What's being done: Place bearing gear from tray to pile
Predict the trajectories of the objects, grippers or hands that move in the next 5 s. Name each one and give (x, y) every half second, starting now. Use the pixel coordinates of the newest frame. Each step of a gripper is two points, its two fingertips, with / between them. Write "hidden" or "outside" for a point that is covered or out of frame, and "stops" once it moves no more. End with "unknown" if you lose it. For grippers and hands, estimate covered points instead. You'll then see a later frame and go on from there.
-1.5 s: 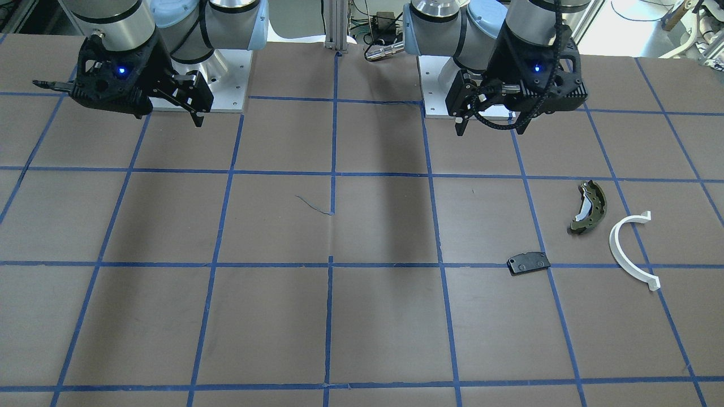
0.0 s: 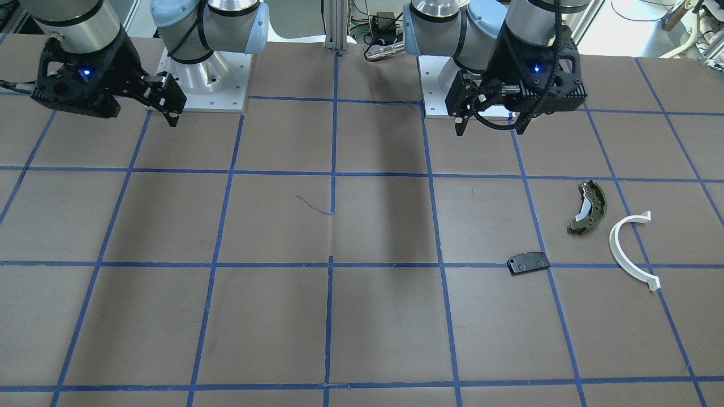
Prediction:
robot's right gripper: (175, 125)/(121, 116) (123, 130)/(71, 121) (68, 148)/(14, 146) (4, 164)/outside outside outside outside outside outside outside outside

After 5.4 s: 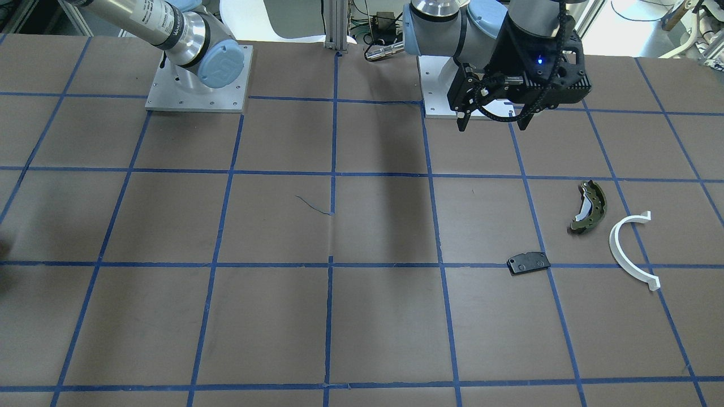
robot's left gripper: (517, 127)/(462, 128) (517, 127)/(462, 128) (517, 127)/(462, 128) (517, 127)/(462, 129) (517, 127)/(462, 128) (516, 127)/(461, 128) (516, 130)/(462, 132) (519, 137)/(465, 139) (498, 166)/(449, 167) (470, 193)/(430, 194) (453, 196)/(417, 198)
robot's right gripper: outside outside outside (33, 201)/(20, 202) (164, 192)/(152, 191) (262, 199)/(250, 197) (342, 209)/(331, 206) (372, 211)/(363, 208) (375, 213)/(360, 209) (369, 217)/(336, 209) (300, 209)/(261, 204)

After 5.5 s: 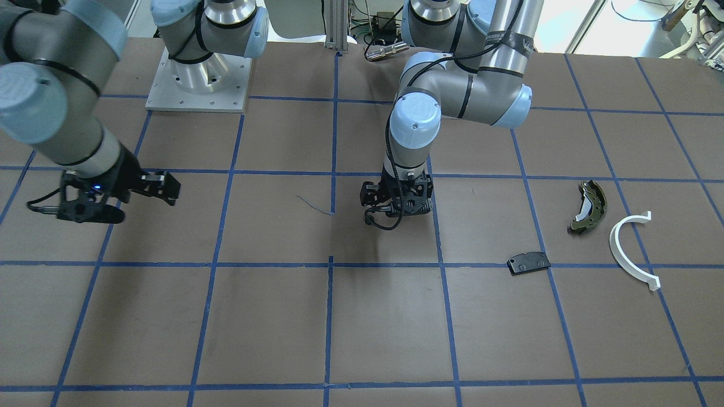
small black bearing gear: (369, 220) hidden hidden hidden hidden hidden hidden hidden hidden hidden (542, 214)
robot's left gripper: (412, 206)/(376, 210) (397, 212)/(361, 215) (395, 217)/(360, 219) (386, 222)/(368, 224) (383, 224)/(373, 224) (422, 224)/(412, 224) (507, 219)/(497, 220) (550, 210)/(541, 209) (559, 211)/(546, 210) (572, 209)/(536, 208) (562, 193)/(521, 193)
robot's right gripper: (172, 203)/(130, 201) (64, 197)/(21, 201) outside outside outside outside outside outside outside outside outside

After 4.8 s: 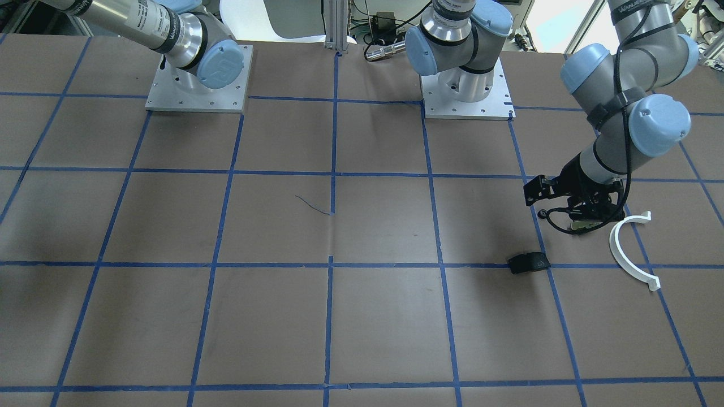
robot's left gripper: (567, 204)/(529, 203) (539, 170)/(495, 174) (510, 141)/(458, 141) (512, 127)/(458, 127) (514, 127)/(460, 129) (517, 127)/(463, 130) (518, 128)/(464, 130) (517, 128)/(464, 131) (517, 130)/(464, 132) (503, 156)/(454, 159) (462, 199)/(421, 202)
robot's right gripper: outside outside outside (92, 209)/(79, 208) (211, 200)/(199, 198) (302, 213)/(292, 210) (354, 224)/(345, 221) (365, 217)/(356, 214) (371, 221)/(347, 212) (333, 220)/(293, 209) (242, 204)/(196, 198)

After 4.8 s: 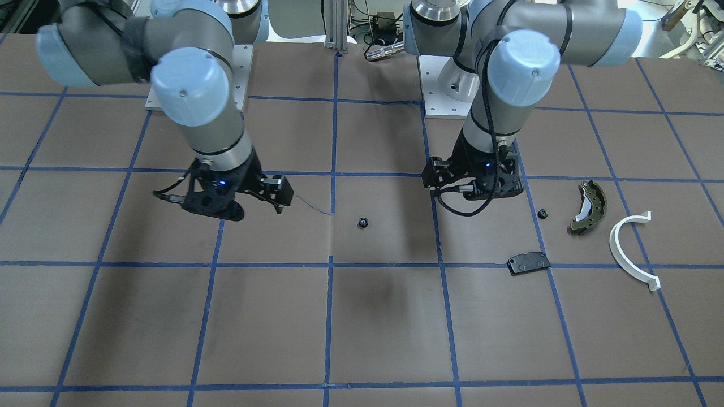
robot's left gripper: (481, 187)/(437, 191) (430, 209)/(391, 212) (387, 211)/(350, 214) (381, 215)/(345, 217) (381, 220)/(344, 222) (371, 226)/(355, 228) (377, 229)/(364, 230) (438, 228)/(425, 229) (502, 209)/(490, 209) (553, 200)/(541, 200) (564, 210)/(552, 210)
robot's right gripper: (281, 210)/(237, 203) (191, 186)/(140, 181) (181, 155)/(125, 150) (206, 153)/(151, 149) stops

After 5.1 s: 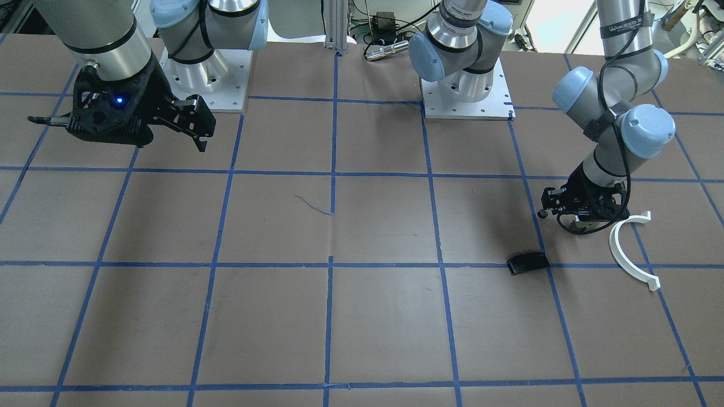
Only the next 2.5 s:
robot's left gripper: (564, 212)/(552, 212) (575, 212)/(544, 212) (584, 207)/(544, 207) (553, 164)/(506, 167) (502, 130)/(450, 129) (504, 143)/(450, 140)

